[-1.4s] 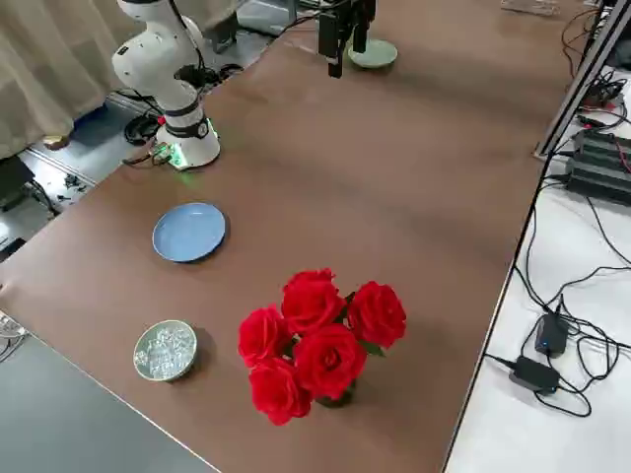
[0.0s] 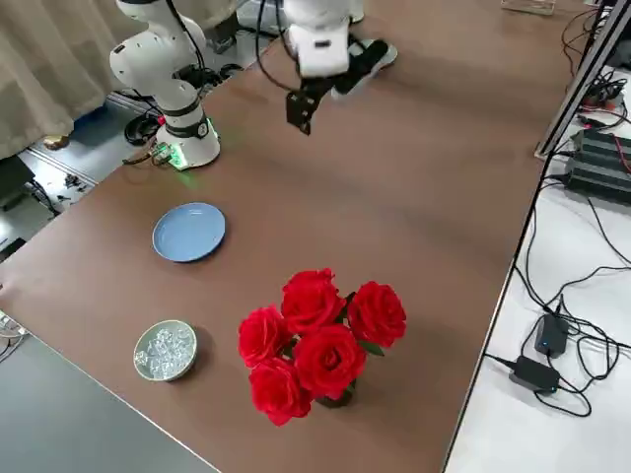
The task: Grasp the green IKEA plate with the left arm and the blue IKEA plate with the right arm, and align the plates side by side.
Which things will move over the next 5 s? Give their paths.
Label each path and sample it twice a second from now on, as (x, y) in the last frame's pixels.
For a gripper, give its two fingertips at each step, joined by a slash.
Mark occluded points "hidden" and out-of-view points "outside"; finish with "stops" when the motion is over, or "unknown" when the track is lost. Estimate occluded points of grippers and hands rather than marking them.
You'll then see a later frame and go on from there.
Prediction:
blue plate: (188, 232) (188, 232) (188, 232) (189, 231) (191, 231) (192, 231) (212, 223) (232, 216) (252, 208) (271, 199) (285, 190)
left gripper: (385, 48)/(361, 41) (308, 112)/(285, 104) (232, 176)/(209, 167) (201, 206)/(182, 197) (202, 212)/(187, 205) (202, 218)/(192, 213) (221, 211)/(212, 207) (239, 205)/(232, 201) (259, 197)/(253, 194) (277, 189)/(271, 185) (291, 180)/(285, 176)
right gripper: outside outside (392, 8)/(397, 1) (385, 16)/(393, 9) (374, 30)/(386, 23) (362, 44)/(379, 37) (362, 49)/(379, 42) (363, 53)/(379, 47) (365, 59)/(381, 52) (369, 63)/(383, 56) (368, 64)/(382, 57)

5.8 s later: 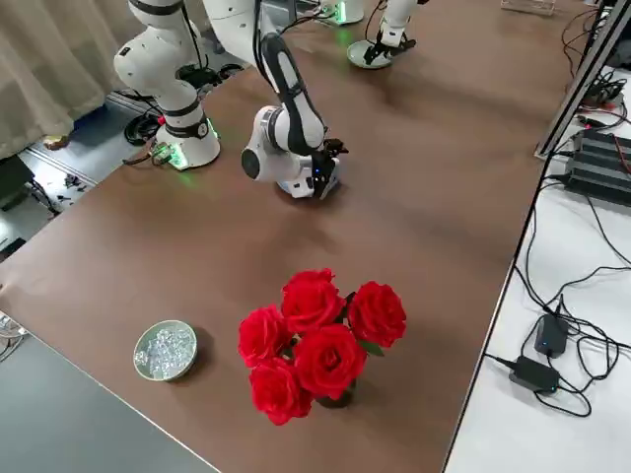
blue plate: (308, 175) (325, 166) (338, 157) (346, 151) (353, 145) (359, 140) (361, 138) (365, 136) (368, 134) (373, 132) (378, 130)
green plate: (371, 54) (370, 56) (371, 59) (373, 62) (376, 66) (380, 70) (387, 74) (392, 76) (400, 77) (405, 79) (408, 80)
left gripper: (314, 167)/(308, 163) (330, 157)/(324, 153) (342, 148)/(336, 144) (349, 142)/(343, 139) (357, 137)/(351, 133) (362, 132)/(356, 128) (364, 131)/(358, 127) (367, 128)/(361, 124) (370, 126)/(364, 122) (374, 124)/(369, 120) (379, 122)/(373, 118)
right gripper: (368, 64)/(380, 59) (370, 66)/(377, 62) (372, 70)/(376, 66) (376, 74)/(380, 70) (379, 77)/(383, 74) (385, 81)/(389, 78) (394, 85)/(398, 81) (400, 87)/(404, 83) (407, 90)/(410, 86) (411, 92)/(415, 88) (414, 93)/(418, 89)

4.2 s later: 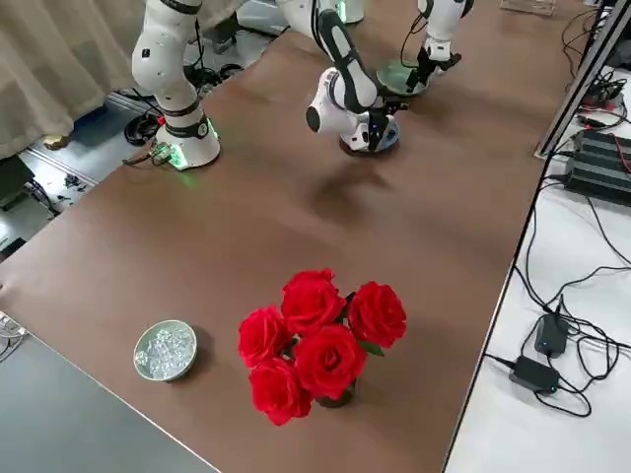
blue plate: (370, 133) (375, 131) (380, 129) (385, 127) (388, 125) (392, 123) (395, 121) (397, 120) (399, 119) stops
green plate: (403, 78) (406, 79) (409, 81) (412, 83) (414, 84) (417, 85) (419, 86) stops
left gripper: (372, 125)/(366, 121) (376, 123)/(370, 119) (381, 121)/(375, 117) (385, 119)/(380, 115) (389, 117)/(383, 113) (393, 115)/(387, 111) (396, 113)/(390, 109) (398, 112)/(392, 108) (400, 111)/(394, 107) (402, 109)/(396, 105) (404, 108)/(395, 103)
right gripper: (409, 91)/(413, 87) (412, 92)/(416, 88) (415, 94)/(419, 90) (418, 96)/(422, 92) (421, 96)/(425, 92) (423, 97)/(427, 93) (426, 98)/(430, 94) stops

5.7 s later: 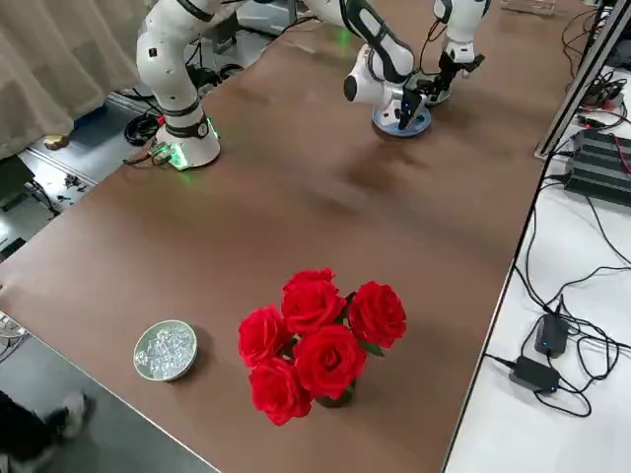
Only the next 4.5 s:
left gripper: (407, 106)/(393, 101) (415, 92)/(398, 86) (432, 78)/(414, 76) (451, 64)/(432, 67) (470, 50)/(451, 58) (432, 62)/(421, 61) (394, 74)/(391, 63) (369, 77)/(372, 62) (364, 69)/(368, 54) (360, 60)/(365, 45)
right gripper: (432, 100)/(436, 96) (432, 100)/(437, 95) (430, 92)/(439, 87) (429, 82)/(441, 78) (427, 73)/(443, 69) outside outside outside outside outside

